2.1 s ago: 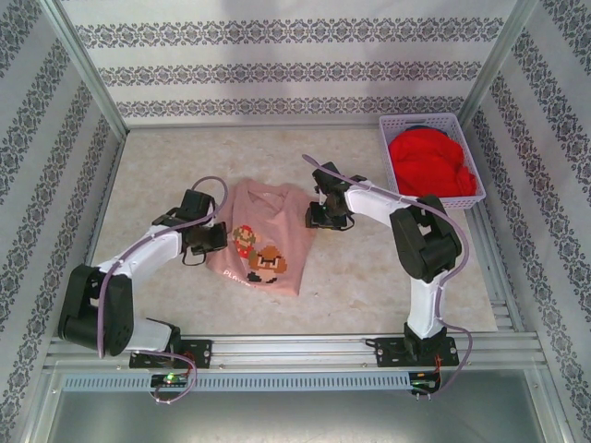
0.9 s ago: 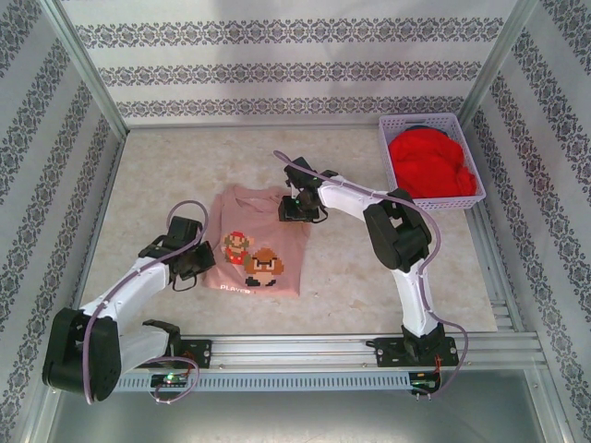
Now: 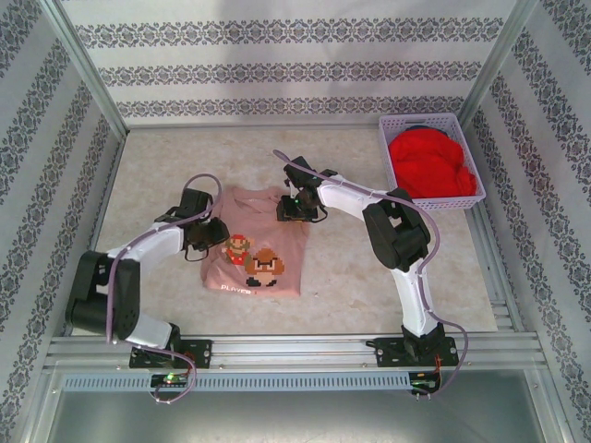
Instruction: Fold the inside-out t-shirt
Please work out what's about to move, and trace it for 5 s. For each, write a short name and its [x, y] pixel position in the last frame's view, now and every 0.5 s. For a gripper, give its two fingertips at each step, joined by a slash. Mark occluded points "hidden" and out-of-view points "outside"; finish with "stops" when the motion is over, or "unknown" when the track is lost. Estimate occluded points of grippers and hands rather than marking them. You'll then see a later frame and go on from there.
pink Mario t-shirt: [256, 241] [245, 240] [245, 240] [245, 240] [245, 240] [244, 240] [244, 241] [250, 233] [268, 171] [278, 151] [284, 218]
robot's left gripper: [223, 237]/[229, 234] [210, 228]/[210, 228] [198, 234]/[214, 225] [195, 203]/[218, 189] [209, 202]/[228, 191] [215, 200]/[223, 195] [227, 200]/[228, 199] [227, 192]/[227, 192] [234, 133]/[234, 132] [237, 140]/[238, 139] [258, 217]/[259, 217]
robot's right gripper: [281, 216]/[292, 216] [279, 214]/[292, 214] [282, 200]/[297, 200] [290, 194]/[311, 196] [279, 200]/[298, 202] [274, 201]/[286, 202] [275, 200]/[278, 201] [281, 188]/[282, 188] [297, 123]/[299, 123] [302, 127]/[303, 126] [307, 214]/[308, 214]

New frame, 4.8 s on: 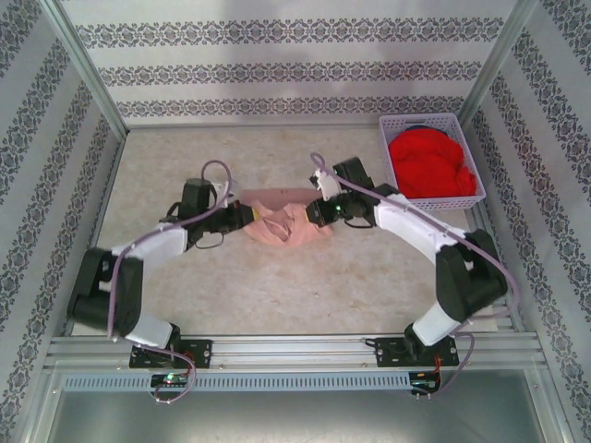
pink Mario t-shirt: [284, 216] [284, 221] [284, 214] [284, 214] [284, 214] [286, 213] [266, 201] [179, 167] [157, 169] stops
robot's left gripper: [258, 215]/[259, 215] [251, 208]/[251, 207] [247, 202]/[250, 200] [225, 196]/[246, 188] [240, 218]/[259, 209] [259, 212]/[267, 208] [239, 196]/[240, 196] [146, 155]/[148, 155] [113, 165]/[136, 161] [128, 174]/[159, 161] [149, 207]/[179, 196]
robot's right gripper: [306, 211]/[307, 211] [308, 198]/[310, 198] [310, 190]/[313, 190] [325, 182]/[340, 182] [306, 205]/[314, 205] [308, 208]/[316, 208] [312, 187]/[325, 188] [315, 179]/[329, 179] [317, 180]/[331, 181] [345, 181]/[377, 177] [374, 189]/[407, 188]

